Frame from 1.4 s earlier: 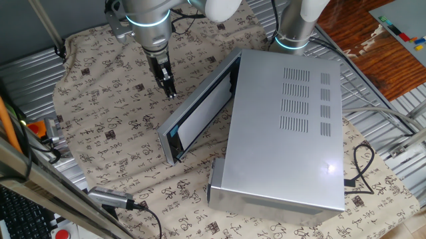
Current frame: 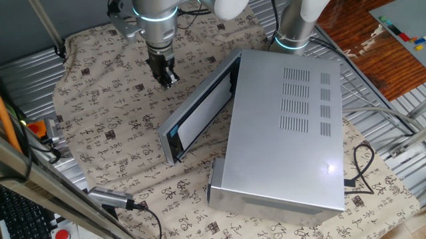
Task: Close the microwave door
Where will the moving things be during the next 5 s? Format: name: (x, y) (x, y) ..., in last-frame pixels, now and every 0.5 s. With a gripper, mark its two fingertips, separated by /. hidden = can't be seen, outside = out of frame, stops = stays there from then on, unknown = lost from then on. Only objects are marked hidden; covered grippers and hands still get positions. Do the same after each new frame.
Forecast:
gripper: (165, 90)/(164, 88) (164, 89)/(164, 89) (165, 89)/(165, 89) (166, 88)/(166, 88) (147, 84)/(147, 84) (142, 84)/(142, 84) (142, 83)/(142, 83) (142, 84)/(142, 84) (146, 92)/(146, 92) (156, 98)/(152, 95) (151, 96)/(151, 96)

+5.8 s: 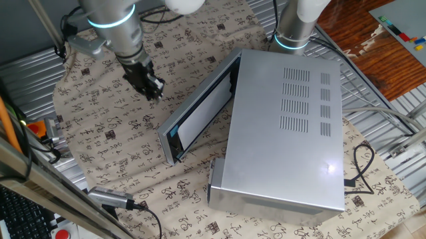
silver microwave door: (200, 110) (200, 110) (201, 111) (206, 113) (212, 115) (214, 116) (214, 116) (215, 117) (219, 118) (221, 118) (222, 118)
gripper: (157, 103)/(152, 100) (164, 108)/(159, 106) (172, 113)/(167, 110) (185, 120)/(181, 117) (192, 121)/(187, 117) (189, 116)/(184, 113) (189, 116)/(184, 113) (194, 125)/(189, 122) (203, 133)/(198, 129) (210, 135)/(205, 131) (203, 129)/(198, 125)

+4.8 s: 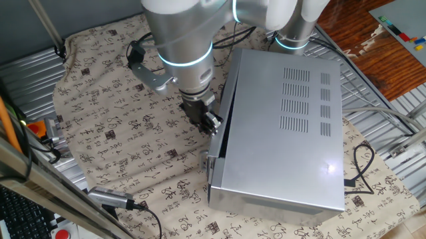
gripper: (208, 134)/(203, 130) (198, 127)/(193, 124) (191, 125)/(186, 122) (191, 125)/(186, 122) (191, 125)/(186, 122) (194, 129)/(189, 126) (200, 138)/(195, 135) (206, 138)/(201, 135) (209, 139)/(205, 136) (212, 139)/(207, 135) (215, 141)/(210, 137)

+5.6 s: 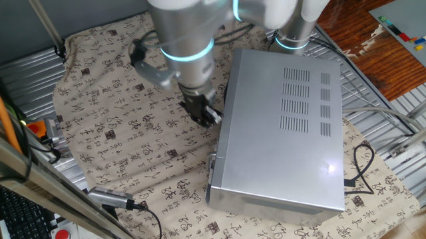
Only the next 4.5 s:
gripper: (211, 133)/(207, 131) (201, 123)/(201, 123) (202, 124)/(199, 122) (202, 123)/(198, 121) (202, 123)/(197, 121) (202, 124)/(197, 121) (202, 124)/(197, 121) (197, 120)/(192, 118) (174, 106)/(169, 104) (172, 105)/(167, 103)

